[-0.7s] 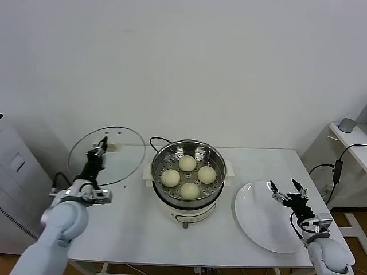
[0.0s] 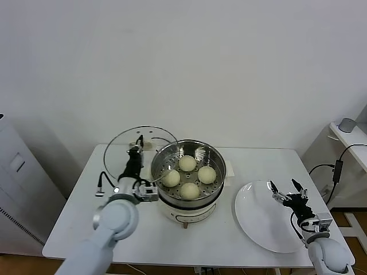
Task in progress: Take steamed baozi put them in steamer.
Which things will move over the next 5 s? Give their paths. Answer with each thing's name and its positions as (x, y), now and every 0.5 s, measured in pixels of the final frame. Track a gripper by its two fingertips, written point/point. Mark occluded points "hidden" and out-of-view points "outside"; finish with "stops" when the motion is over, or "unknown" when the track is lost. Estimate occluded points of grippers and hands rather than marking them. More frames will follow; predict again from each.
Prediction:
glass lid with white handle: (142, 155) (160, 160) (175, 163) (185, 166) (188, 169) stops
robot's left gripper: (139, 136)/(139, 137) (159, 141)/(159, 142) (174, 144)/(174, 145) (185, 148)/(185, 149) (189, 150)/(189, 151) (189, 152)/(189, 153) (185, 150)/(187, 159) (176, 143)/(193, 162) (116, 145)/(141, 152) (100, 170)/(122, 172) (96, 179)/(117, 179)

